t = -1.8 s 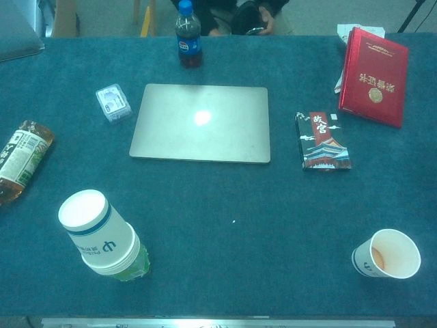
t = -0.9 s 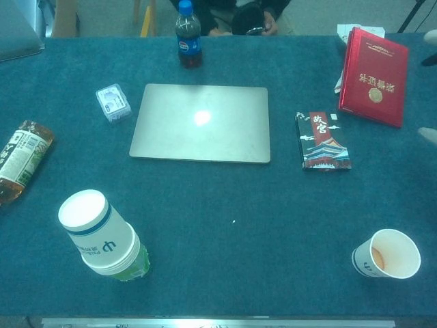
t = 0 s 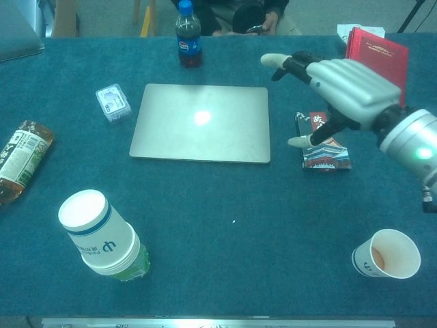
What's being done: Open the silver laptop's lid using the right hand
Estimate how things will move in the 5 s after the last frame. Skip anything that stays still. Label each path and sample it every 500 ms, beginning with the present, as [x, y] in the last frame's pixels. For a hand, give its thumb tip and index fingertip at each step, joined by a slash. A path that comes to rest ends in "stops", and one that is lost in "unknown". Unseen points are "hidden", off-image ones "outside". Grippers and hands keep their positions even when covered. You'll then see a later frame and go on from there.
silver laptop: [203, 123] [203, 123] [203, 123] [203, 123] [203, 123] [203, 123] [200, 118] [197, 114] [199, 113] [202, 113] [203, 113]
right robot hand: [289, 142]/[262, 60] [240, 147]/[210, 79] [224, 155]/[195, 93] [210, 161]/[180, 105] [200, 165]/[171, 110] [197, 164]/[168, 111] [191, 152]/[164, 109] [186, 133]/[158, 92] [190, 112]/[161, 68] [197, 97]/[168, 50] [197, 91]/[168, 44]
left robot hand: outside outside outside outside outside outside outside outside outside [6, 148]/[10, 112] [35, 155]/[59, 122]

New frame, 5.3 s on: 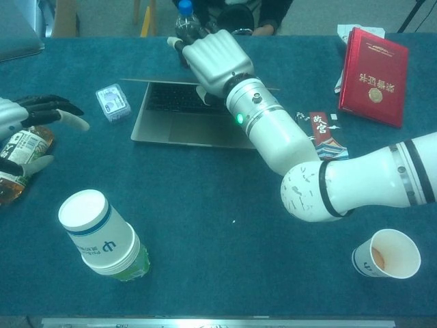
silver laptop: [203, 113] [203, 113] [203, 113] [203, 114] [204, 114] [204, 108] [204, 97] [205, 85] [206, 77] stops
right robot hand: [197, 88]/[169, 41] [199, 86]/[170, 40] [199, 86]/[171, 40] [197, 87]/[168, 41] [195, 83]/[166, 36] [203, 71]/[176, 23] [215, 53]/[191, 6] [231, 32]/[211, 0] [246, 13]/[228, 0] [263, 2]/[244, 0] [256, 3]/[239, 0]
left robot hand: [53, 159]/[88, 128] [78, 161]/[113, 134] [101, 159]/[134, 135] [115, 160]/[144, 137] [118, 164]/[144, 143] stops

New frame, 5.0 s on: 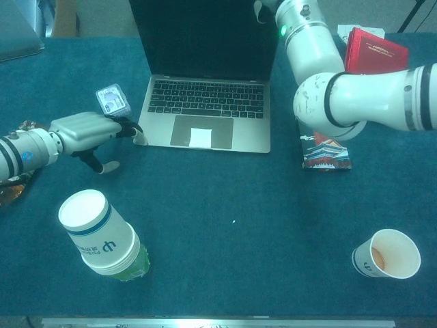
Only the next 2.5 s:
right robot hand: [256, 3]/[239, 0] [257, 0]/[242, 0] [339, 0]/[324, 0] [399, 7]/[389, 0] outside outside
left robot hand: [119, 164]/[146, 143] [94, 138]/[121, 110] [42, 107]/[66, 71] [0, 102]/[12, 61] outside outside

